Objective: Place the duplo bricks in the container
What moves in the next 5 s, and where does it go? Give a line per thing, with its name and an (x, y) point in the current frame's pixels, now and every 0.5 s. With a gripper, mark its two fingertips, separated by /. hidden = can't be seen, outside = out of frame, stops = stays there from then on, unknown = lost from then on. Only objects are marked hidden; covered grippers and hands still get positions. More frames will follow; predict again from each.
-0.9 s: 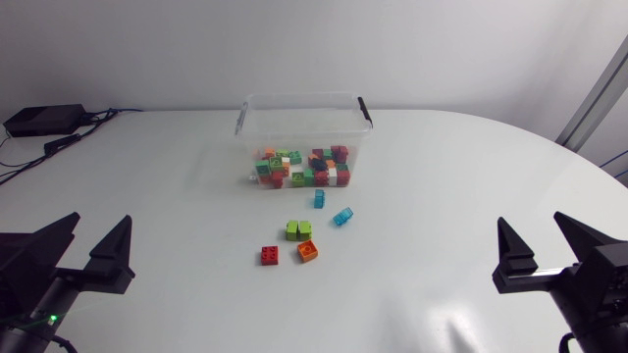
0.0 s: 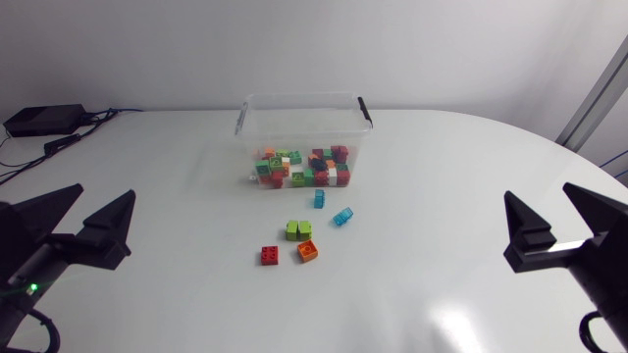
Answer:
red duplo brick: (270, 255) (270, 255) (270, 255) (270, 255) (267, 257) (262, 221) (261, 169) (266, 128) (274, 99) (269, 150) (295, 165)
robot's left gripper: (88, 190)/(142, 198) (189, 197)/(228, 216) (248, 228)/(258, 263) (267, 252)/(267, 276) (271, 258)/(270, 269) (259, 239)/(259, 251) (259, 163)/(262, 174) (262, 117)/(268, 127) (272, 99)/(280, 105) (257, 69)/(282, 83) (225, 78)/(255, 102)
robot's right gripper: (495, 199)/(556, 190) (433, 199)/(479, 186) (400, 240)/(433, 215) (379, 255)/(404, 224) (372, 245)/(396, 215) (345, 231)/(368, 208) (335, 229)/(355, 210) (336, 227)/(344, 219) (339, 188)/(348, 181) (328, 131)/(339, 124) (312, 104)/(323, 99)

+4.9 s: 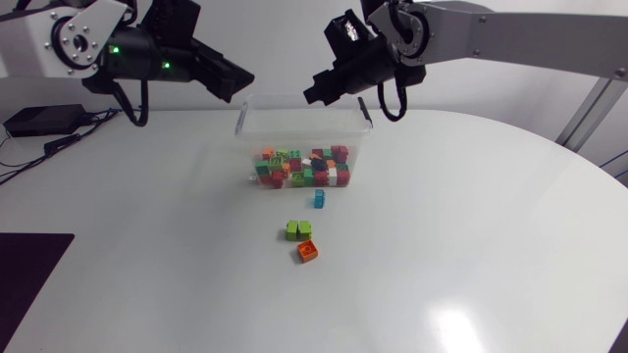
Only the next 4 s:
translucent blue duplo brick: hidden (319, 141) (328, 154) (328, 154) hidden hidden hidden hidden hidden
lime green duplo brick: (291, 230) (291, 230) (291, 230) (291, 230) (293, 231) (293, 230) (288, 197) (280, 146) (273, 97)
lime green duplo brick: (305, 230) (305, 230) (305, 230) (305, 230) (305, 230) (303, 229) (296, 195) (286, 143) (276, 92)
robot's left gripper: (225, 64)/(257, 86) (243, 150)/(267, 179) (264, 195)/(297, 205) (277, 220)/(315, 224) (284, 233)/(322, 238) (286, 235)/(309, 239) (270, 197)/(292, 199) (246, 119)/(268, 119) (259, 101)/(278, 104)
robot's right gripper: (313, 100)/(324, 95) (306, 116)/(328, 106) (354, 91)/(389, 80) (385, 98)/(425, 86) (390, 124)/(430, 111) (392, 145)/(432, 130) (367, 193)/(402, 172) (307, 259)/(335, 232) (292, 261)/(318, 238)

